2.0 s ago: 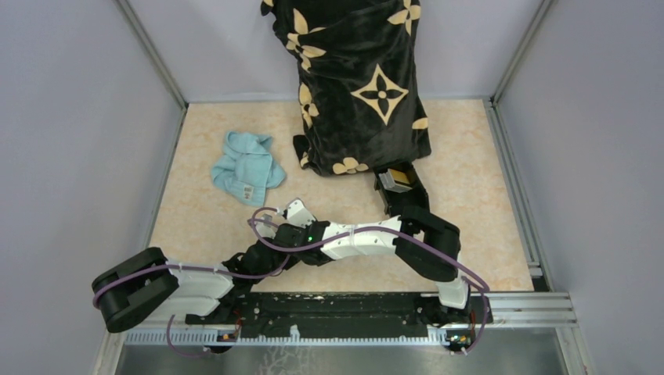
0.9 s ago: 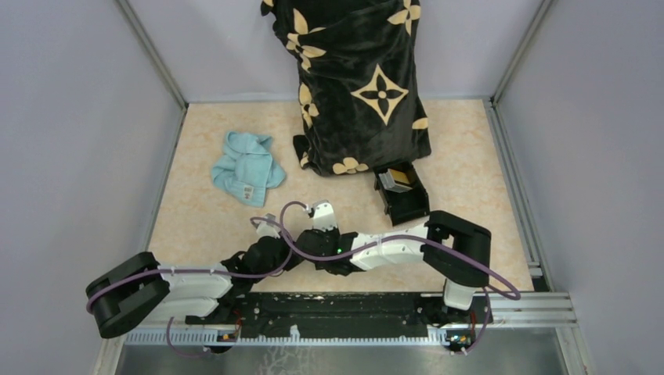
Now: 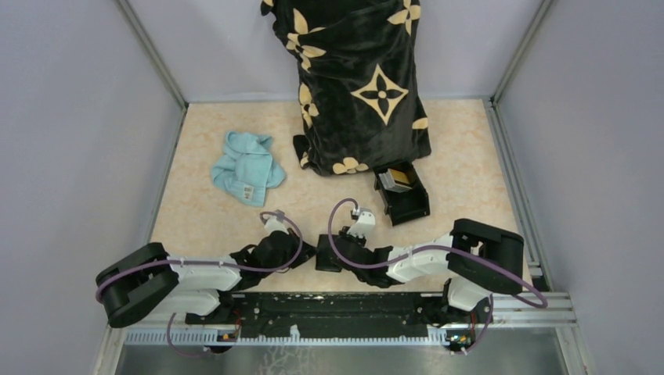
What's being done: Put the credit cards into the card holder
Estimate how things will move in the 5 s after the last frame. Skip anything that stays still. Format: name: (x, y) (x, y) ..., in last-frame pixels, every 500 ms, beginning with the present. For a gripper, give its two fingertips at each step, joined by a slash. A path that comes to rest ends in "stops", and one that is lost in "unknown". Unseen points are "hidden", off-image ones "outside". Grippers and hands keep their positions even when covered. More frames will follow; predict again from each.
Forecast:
robot's left gripper: (317, 248)/(317, 248) (318, 248)/(318, 248) (316, 249)/(318, 248) (310, 239)/(317, 236) (304, 237)/(312, 233) (312, 240)/(315, 240) (316, 244)/(317, 244) (318, 246)/(319, 246) (317, 245)/(319, 245) (303, 225)/(315, 222) (287, 182)/(312, 179)
robot's right gripper: (334, 245)/(334, 245) (332, 244)/(332, 244) (330, 243)/(331, 243) (328, 240)/(333, 240) (327, 226)/(338, 223) (362, 232)/(362, 231) (365, 252)/(365, 252) (351, 244)/(351, 244) (348, 236)/(348, 236) (351, 232)/(361, 229) (375, 188)/(395, 187)

